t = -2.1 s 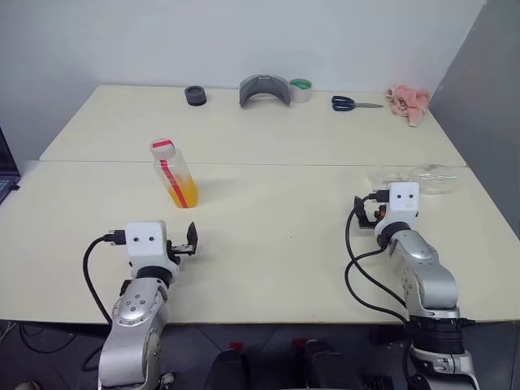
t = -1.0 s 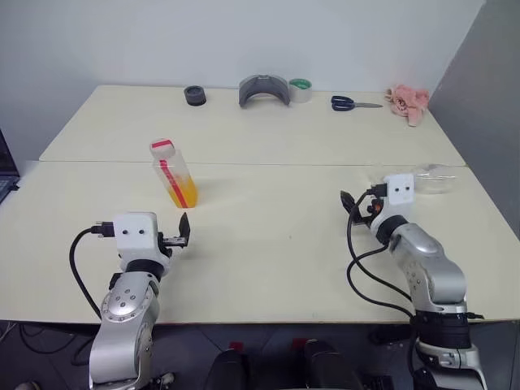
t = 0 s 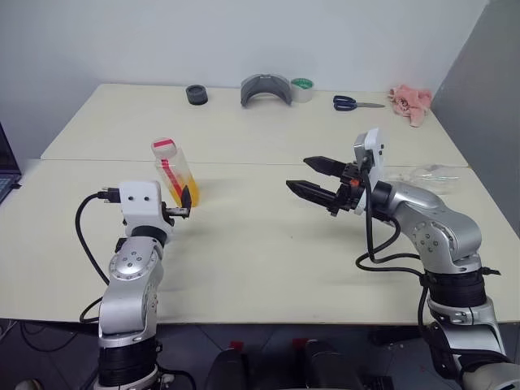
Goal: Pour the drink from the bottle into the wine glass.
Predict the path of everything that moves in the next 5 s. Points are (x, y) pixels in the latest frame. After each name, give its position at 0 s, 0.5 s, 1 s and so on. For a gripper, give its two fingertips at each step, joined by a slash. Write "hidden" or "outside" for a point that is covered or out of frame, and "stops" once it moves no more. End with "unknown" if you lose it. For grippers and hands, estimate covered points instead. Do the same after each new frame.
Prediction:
clear bottle with orange drink: (176, 175) (176, 175) (176, 175) (176, 175) (176, 175) (176, 175) (176, 175) (177, 175) (178, 175) (182, 175) (209, 171)
white bottle cap with red stripe: (164, 148) (164, 148) (164, 148) (164, 148) (164, 148) (164, 148) (164, 148) (165, 148) (169, 146) (174, 145) (202, 139)
left gripper: (140, 186)/(186, 184) (141, 171)/(188, 171) (147, 159)/(193, 158) (150, 153)/(196, 153) (151, 149)/(197, 148) (151, 149)/(197, 148) (151, 151)/(197, 150) (153, 153)/(196, 152) (160, 152)/(188, 151) (165, 150)/(193, 151) (196, 143)/(223, 148)
right gripper: (286, 181)/(303, 160) (284, 180)/(301, 158) (284, 179)/(302, 158) (284, 179)/(303, 158) (284, 179)/(303, 158) (284, 179)/(304, 159) (285, 180)/(304, 160) (285, 179)/(305, 159) (285, 178)/(305, 159) (285, 175)/(305, 156) (280, 160)/(302, 141)

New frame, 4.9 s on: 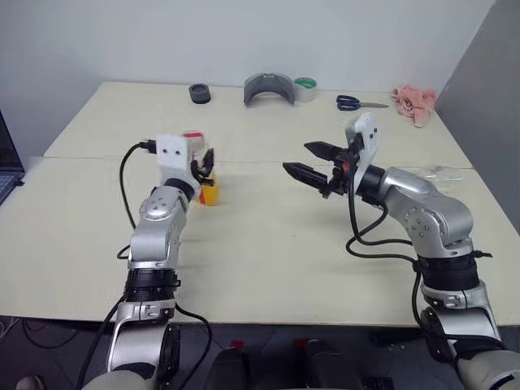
clear bottle with orange drink: (201, 172) (244, 168) (259, 168) (264, 170) (264, 172) (263, 175) (269, 178) (274, 180) (275, 181) (275, 178) (275, 175)
white bottle cap with red stripe: (193, 141) (239, 133) (256, 133) (263, 136) (263, 138) (262, 141) (267, 142) (272, 144) (273, 143) (273, 141) (274, 139)
left gripper: (185, 145)/(213, 148) (237, 138)/(262, 148) (254, 143)/(276, 155) (259, 146)/(282, 159) (261, 146)/(284, 160) (264, 147)/(286, 161) (269, 151)/(291, 165) (275, 155)/(296, 169) (275, 156)/(296, 170) (274, 153)/(296, 167) (274, 151)/(296, 165)
right gripper: (283, 164)/(304, 145) (269, 144)/(292, 126) (256, 139)/(280, 121) (247, 136)/(271, 118) (248, 137)/(266, 122) (247, 139)/(259, 126) (253, 145)/(266, 126) (258, 151)/(272, 126) (260, 152)/(278, 124) (257, 144)/(274, 124) (255, 137)/(271, 124)

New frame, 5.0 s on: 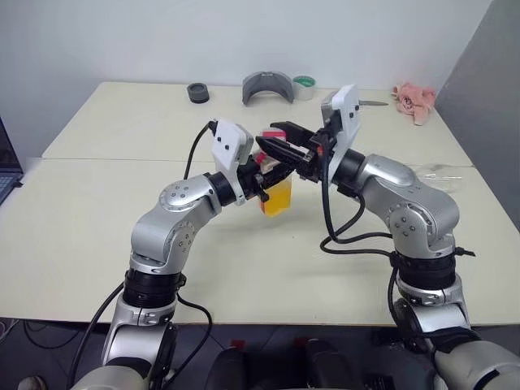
clear bottle with orange drink: (275, 175) (269, 174) (269, 179) (267, 182) (277, 186) (269, 176) stops
white bottle cap with red stripe: (274, 139) (266, 136) (265, 140) (261, 146) (272, 149) (265, 141) (268, 141) (266, 143) (265, 146) (265, 144) (266, 141)
right gripper: (255, 137)/(271, 124) (249, 136)/(261, 121) (253, 145)/(252, 127) (254, 155)/(251, 133) (273, 163)/(277, 133) (247, 149)/(277, 127) (249, 134)/(282, 116) (253, 132)/(277, 118) (258, 130)/(272, 119) (253, 136)/(269, 119) (242, 147)/(265, 118)

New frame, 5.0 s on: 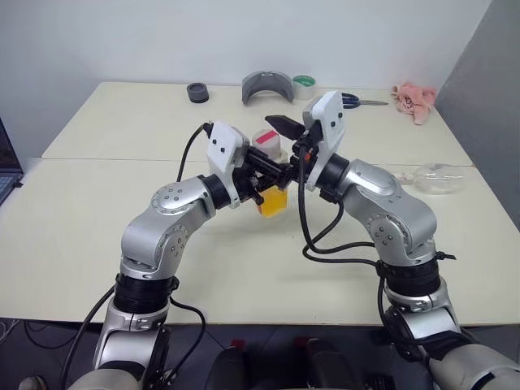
clear bottle with orange drink: (270, 177) (269, 176) (268, 175) (269, 184) (266, 187) stops
white bottle cap with red stripe: (266, 141) (265, 140) (264, 138) (266, 148) stops
left gripper: (270, 151)/(291, 166) (270, 150)/(291, 164) (270, 148)/(292, 163) (275, 156)/(294, 171) (271, 161)/(291, 177) (268, 160)/(287, 176) stops
right gripper: (242, 147)/(265, 118) (244, 144)/(260, 120) (246, 142)/(255, 122) (250, 154)/(249, 135) (251, 173)/(246, 142) (247, 159)/(262, 130) (242, 146)/(272, 118) (245, 148)/(275, 119) (253, 151)/(281, 122) (258, 156)/(283, 125) (248, 150)/(275, 121)

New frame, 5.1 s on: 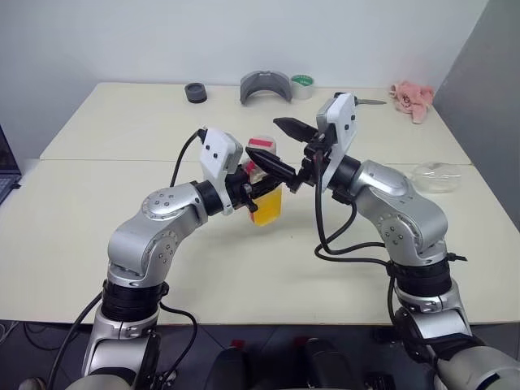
white bottle cap with red stripe: (262, 148) (262, 148) (262, 147) (261, 145) (260, 144) (260, 145) (260, 146) (260, 143) (274, 135) (334, 157) (339, 181)
right gripper: (245, 148)/(273, 120) (250, 150)/(277, 121) (254, 153)/(280, 123) (259, 155)/(285, 126) (267, 156)/(292, 127) (263, 161)/(287, 131) (253, 161)/(274, 134) (244, 146)/(260, 127) (258, 135)/(273, 121) (317, 153)/(335, 145) (324, 172)/(347, 163)

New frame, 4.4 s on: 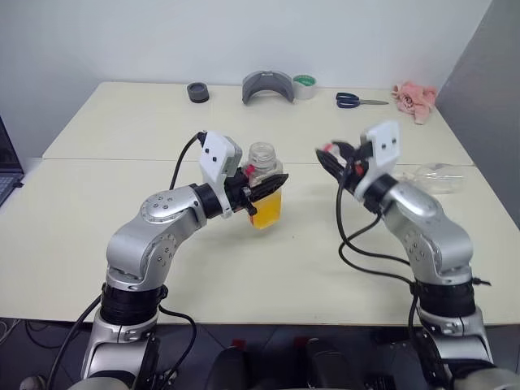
clear bottle with orange drink: (264, 185) (265, 185) (266, 184) (262, 182) (245, 172) (208, 165) (174, 164) (170, 168) stops
white bottle cap with red stripe: (333, 153) (338, 176) (343, 200) (345, 214) (345, 214) (345, 214) (345, 214) (345, 214) (345, 214) hidden hidden
left gripper: (268, 159)/(289, 174) (269, 159)/(290, 173) (270, 158)/(291, 173) (265, 156)/(286, 170) (245, 146)/(267, 159) (200, 141)/(224, 147) (157, 142)/(184, 142) (153, 148)/(180, 147) (147, 162)/(189, 160) (148, 184)/(194, 182) (176, 187)/(218, 194)
right gripper: (316, 149)/(332, 141) (323, 169)/(345, 159) (330, 188)/(357, 177) (316, 196)/(340, 174) (283, 199)/(298, 164) (267, 200)/(279, 162) (258, 198)/(270, 160) (253, 194)/(266, 156) (253, 191)/(266, 155) (255, 198)/(270, 163) (287, 194)/(307, 172)

